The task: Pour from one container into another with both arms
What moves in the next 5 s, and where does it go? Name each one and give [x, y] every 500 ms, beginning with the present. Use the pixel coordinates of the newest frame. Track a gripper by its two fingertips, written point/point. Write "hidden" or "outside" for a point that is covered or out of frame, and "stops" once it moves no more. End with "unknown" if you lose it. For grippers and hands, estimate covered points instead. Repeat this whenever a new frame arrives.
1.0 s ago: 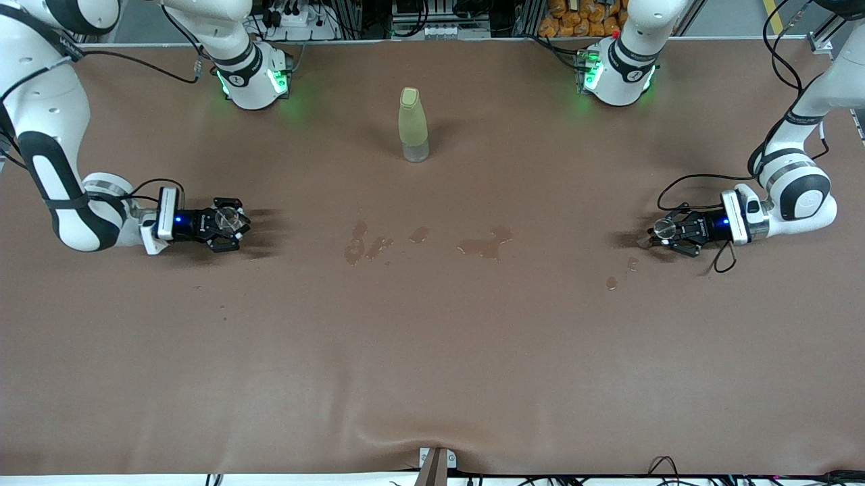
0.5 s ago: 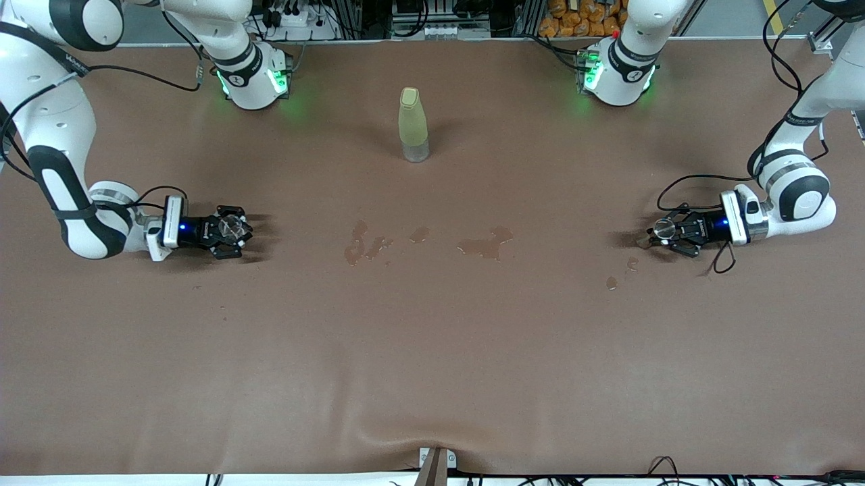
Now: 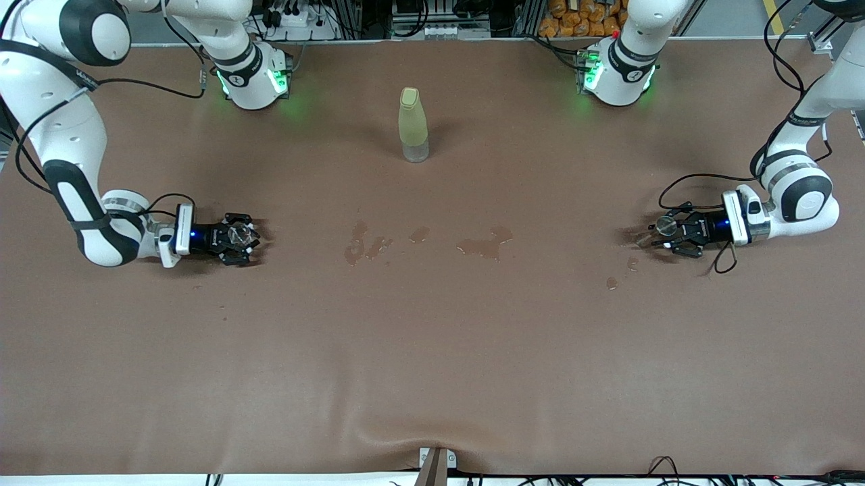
robot's left gripper: [650, 229]/[653, 244] [651, 224]/[655, 247] [668, 217]/[674, 251] [720, 211]/[722, 248] [760, 208]/[766, 248] [782, 211]/[796, 251] [782, 231]/[810, 261] [769, 236]/[801, 261] [734, 247]/[772, 260] [697, 262]/[739, 264] [709, 267]/[755, 265]
robot's right gripper: [265, 242]/[265, 237] [265, 249]/[266, 244] [263, 255]/[265, 239] [233, 274]/[238, 241] [202, 272]/[206, 237] [161, 259]/[171, 227] [118, 230]/[143, 206] [89, 198]/[130, 185] [67, 169]/[118, 161] [47, 166]/[100, 161] [45, 166]/[98, 161]

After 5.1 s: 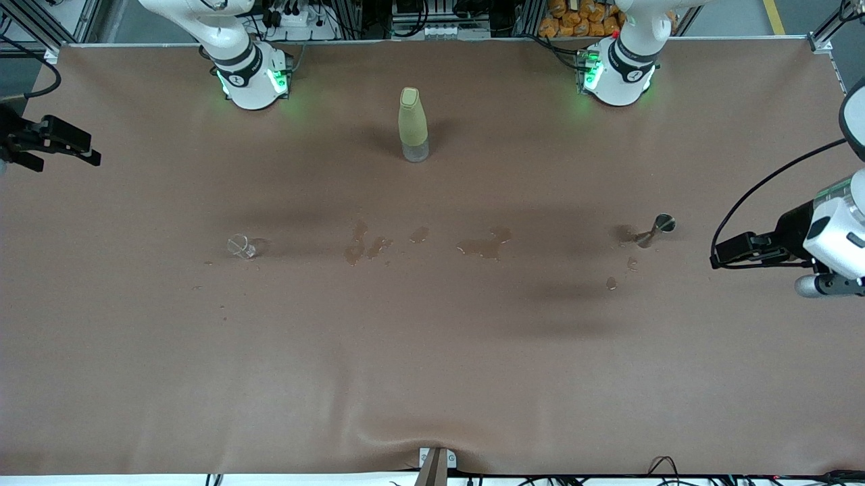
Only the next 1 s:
robot's left gripper: [714, 265]/[760, 263] [723, 256]/[771, 252] [744, 253]/[793, 248]

